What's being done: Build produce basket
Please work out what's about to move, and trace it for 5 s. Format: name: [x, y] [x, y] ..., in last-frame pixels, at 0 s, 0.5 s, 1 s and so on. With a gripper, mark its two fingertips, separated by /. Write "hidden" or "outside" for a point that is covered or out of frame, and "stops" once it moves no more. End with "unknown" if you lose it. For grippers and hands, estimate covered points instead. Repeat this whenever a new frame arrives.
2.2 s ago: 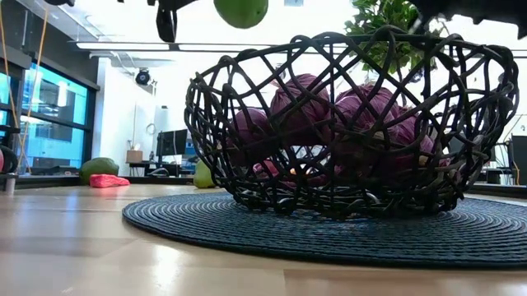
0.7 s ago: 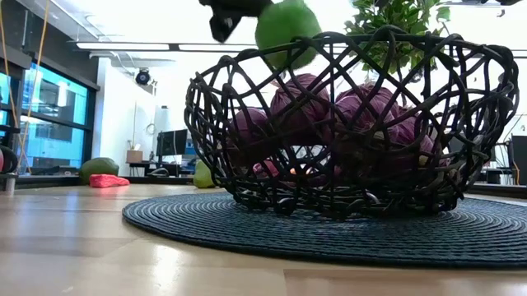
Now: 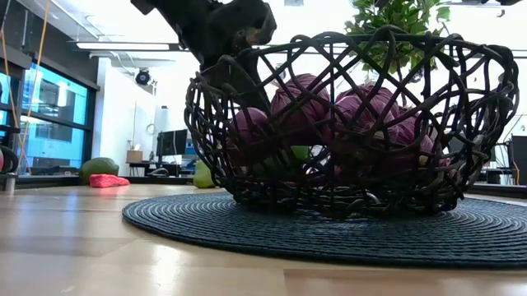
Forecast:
robot's left gripper: [274, 115]/[274, 115] [269, 122]/[270, 121] [262, 128]/[266, 125] [258, 87]/[266, 69] [202, 66]/[197, 30] [155, 35]/outside [180, 7]/outside outside outside outside outside

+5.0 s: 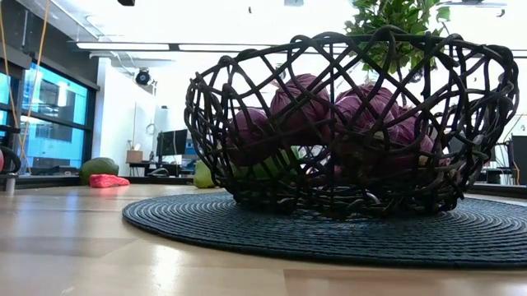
orange sweet potato: hidden hidden hidden hidden hidden hidden hidden [305, 172] [305, 167] [308, 93] [318, 22]
robot's right gripper: outside [258, 72]/[263, 75] [262, 120]/[284, 128] [284, 143]/[308, 146] [290, 165]/[314, 166] [287, 167]/[311, 170] [284, 170]/[308, 174] [290, 179]/[308, 181] [289, 165]/[303, 167] [273, 97]/[283, 101] [318, 39]/[323, 53]

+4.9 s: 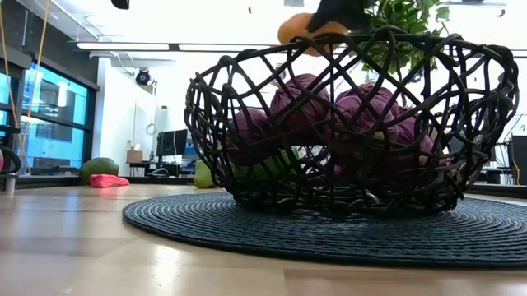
orange sweet potato: [311, 34] hidden hidden hidden [316, 78] [312, 142] [310, 167] stops
robot's right gripper: [308, 47]/[315, 58] outside outside outside/[311, 13] [328, 108]/[316, 110] [311, 157]/[301, 152] [316, 159]/[300, 155] [323, 151]/[299, 145] [349, 82]/[336, 104] outside/[327, 24] outside/[325, 10]

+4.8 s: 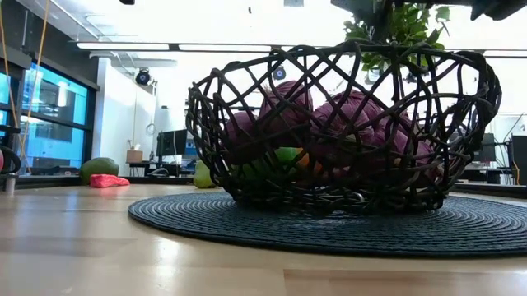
robot's left gripper: outside outside outside outside outside outside [44, 52]/outside [27, 130]/outside [24, 140]/outside [46, 137]/outside [29, 147]/outside
robot's right gripper: outside/[326, 11] outside/[325, 18] [330, 4]/[329, 6] [330, 3]/[330, 3] [330, 3]/[330, 3] [330, 3]/[330, 3] [330, 3]/[330, 3] [330, 7]/[330, 7] [329, 13]/[329, 13] [328, 17]/[328, 17] [330, 21]/[330, 21]

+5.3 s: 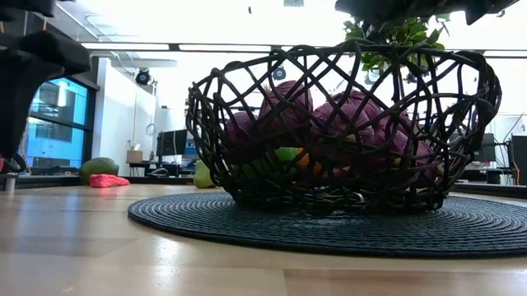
robot's left gripper: [33, 162]/outside [16, 163]/outside [13, 163]/outside [1, 180]/outside outside outside outside [9, 106]/outside outside outside outside

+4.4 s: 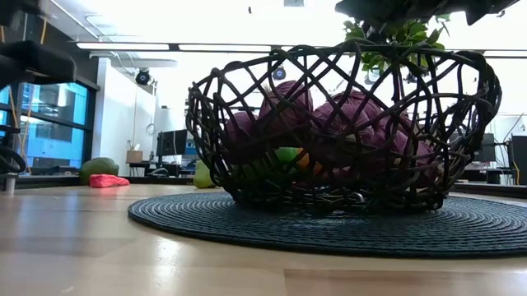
round red fruit: hidden hidden hidden hidden hidden hidden [161, 2] [214, 0] [252, 12] [287, 27] [316, 54]
robot's left gripper: outside outside outside outside outside [30, 100]/[29, 100] outside outside outside outside [322, 27]/[322, 27]
robot's right gripper: [331, 23]/[331, 23] [331, 23]/[331, 23] [331, 23]/[331, 23] [331, 23]/[331, 23] [331, 23]/[331, 23] [331, 23]/[331, 23] [329, 14]/[329, 14] [329, 3]/[329, 3] [329, 0]/[329, 0] outside outside

